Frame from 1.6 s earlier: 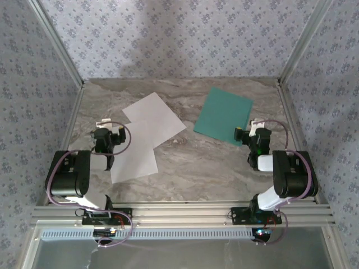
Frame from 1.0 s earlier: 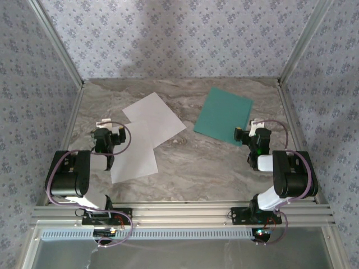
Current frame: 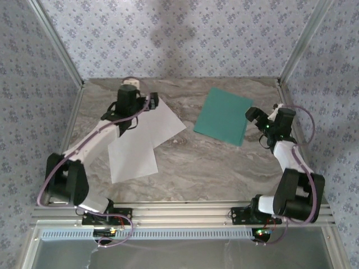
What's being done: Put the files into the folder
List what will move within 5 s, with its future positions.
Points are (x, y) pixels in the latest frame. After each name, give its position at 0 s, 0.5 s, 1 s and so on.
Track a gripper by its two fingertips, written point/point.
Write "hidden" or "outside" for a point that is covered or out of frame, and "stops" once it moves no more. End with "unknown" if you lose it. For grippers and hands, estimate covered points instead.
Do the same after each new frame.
teal folder: (223, 116) (223, 116) (223, 116) (223, 116) (223, 116) (223, 116) (223, 116) (223, 116) (223, 120) (222, 123) (219, 123)
robot's left gripper: (134, 97)/(153, 95) (167, 107)/(183, 105) (183, 108)/(196, 105) (194, 115)/(206, 114) (196, 119)/(207, 117) (197, 120)/(208, 118) (197, 121)/(207, 118) (197, 121)/(208, 120) (201, 135)/(213, 135) (194, 137)/(208, 136) (189, 125)/(204, 125)
robot's right gripper: (249, 111)/(262, 122) (237, 117)/(246, 127) (235, 118)/(244, 127) (235, 120)/(245, 130) (233, 120)/(243, 130) (231, 120)/(241, 130) (231, 119)/(238, 130) (233, 114)/(240, 125) (232, 114)/(240, 125) (229, 113)/(237, 123) (217, 107)/(224, 118)

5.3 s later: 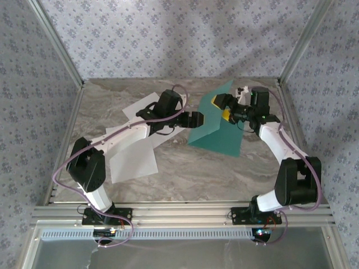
teal folder: (218, 122) (213, 122) (212, 121) (215, 120) (217, 119) (221, 126) (220, 131) (214, 131) (213, 131) (212, 131) (208, 127)
robot's left gripper: (189, 120)/(203, 120) (190, 118)/(203, 120) (193, 110)/(205, 114) (193, 111)/(198, 113) (194, 111)/(195, 111) (193, 119)/(194, 119) (186, 130)/(187, 130) (170, 127)/(182, 123) (172, 128)/(179, 126) (170, 134)/(170, 133) (166, 136)/(167, 135)
robot's right gripper: (212, 101)/(219, 112) (203, 91)/(209, 102) (199, 85)/(205, 97) (198, 83)/(204, 95) (211, 81)/(218, 92) (224, 94)/(231, 105) (220, 104)/(228, 115) (216, 111)/(225, 122) (215, 114)/(225, 124) (215, 116)/(225, 126) (216, 118)/(225, 128)

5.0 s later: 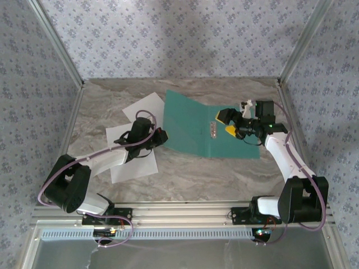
robot's left gripper: (166, 136)/(167, 136) (168, 135)/(168, 135) (168, 137)/(172, 136) (168, 142)/(174, 140) (162, 147)/(170, 144) (136, 141)/(150, 136) (115, 150)/(133, 142) (104, 162)/(120, 150) (108, 165)/(121, 154) stops
robot's right gripper: (216, 118)/(225, 128) (217, 120)/(226, 131) (217, 121)/(227, 131) (217, 121)/(227, 132) (213, 124)/(223, 133) (195, 127)/(207, 135) (165, 132)/(179, 136) (145, 141)/(158, 142) (139, 150)/(152, 150) (139, 152)/(153, 153) (139, 153)/(152, 154)

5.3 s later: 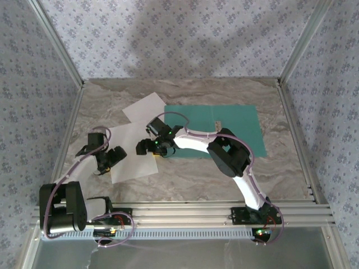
white paper sheet: (131, 151) (131, 151) (131, 151) (131, 151) (131, 151) (132, 149) (133, 148) (135, 147) (135, 147) (136, 147) (141, 141)
robot's left gripper: (110, 166)/(123, 156) (112, 164)/(125, 153) (110, 164)/(124, 153) (109, 166)/(123, 155) (110, 166)/(124, 154) (113, 164)/(126, 153) (118, 164)/(129, 154) (122, 162)/(129, 154) (124, 160)/(129, 155) (127, 158)/(130, 154) (132, 151)/(134, 148)
robot's right gripper: (139, 153)/(152, 154) (138, 153)/(151, 154) (137, 153)/(150, 155) (137, 153)/(150, 155) (137, 153)/(150, 155) (137, 153)/(150, 155) (137, 153)/(150, 155) (137, 152)/(149, 155) (136, 153)/(148, 156) (136, 143)/(147, 148) (160, 136)/(167, 145)

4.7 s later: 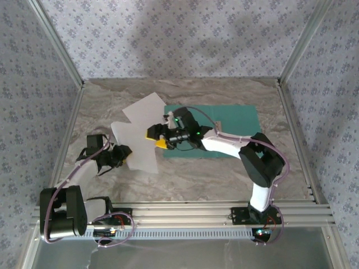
white paper sheet: (137, 146) (143, 137) (150, 126) (159, 120) (167, 122) (173, 123) (175, 124) (177, 125) (177, 126) (179, 126) (180, 126)
robot's left gripper: (129, 156)/(132, 152) (133, 146)/(135, 143) (141, 135)/(143, 132) (150, 128)/(152, 125) (155, 131)/(157, 128) (159, 132)/(161, 129) (161, 133)/(163, 129) (161, 132)/(164, 129) stops
robot's right gripper: (146, 137)/(155, 143) (165, 135)/(172, 145) (172, 134)/(176, 146) (176, 129)/(177, 140) (183, 124)/(182, 133) (184, 124)/(183, 132) (184, 125)/(183, 132) stops

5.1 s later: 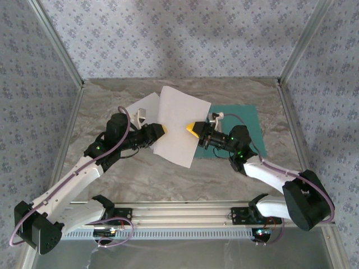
teal folder: (213, 131) (213, 131) (213, 131) (213, 131) (213, 131) (213, 131) (206, 136) (200, 141) (194, 146) stops
white paper sheet: (181, 126) (181, 126) (187, 128) (199, 126) (210, 125) (222, 123) (209, 128) (197, 133) (184, 138) (188, 133) (191, 131)
robot's left gripper: (164, 133)/(167, 130) (163, 133)/(167, 130) (158, 135)/(167, 128) (159, 139)/(169, 134) (174, 151)/(183, 148) (179, 152)/(189, 149) (173, 159)/(183, 156) (158, 171)/(169, 168) (145, 165)/(155, 160) (139, 168)/(149, 162) (139, 168)/(149, 162)
robot's right gripper: (187, 127)/(186, 131) (187, 130)/(187, 131) (194, 130)/(194, 130) (214, 127)/(214, 127) (222, 126)/(222, 126) (223, 125)/(223, 125) (223, 124)/(223, 124) (218, 124)/(218, 124) (187, 135)/(187, 135) (194, 134)/(194, 134) (196, 130)/(196, 130)

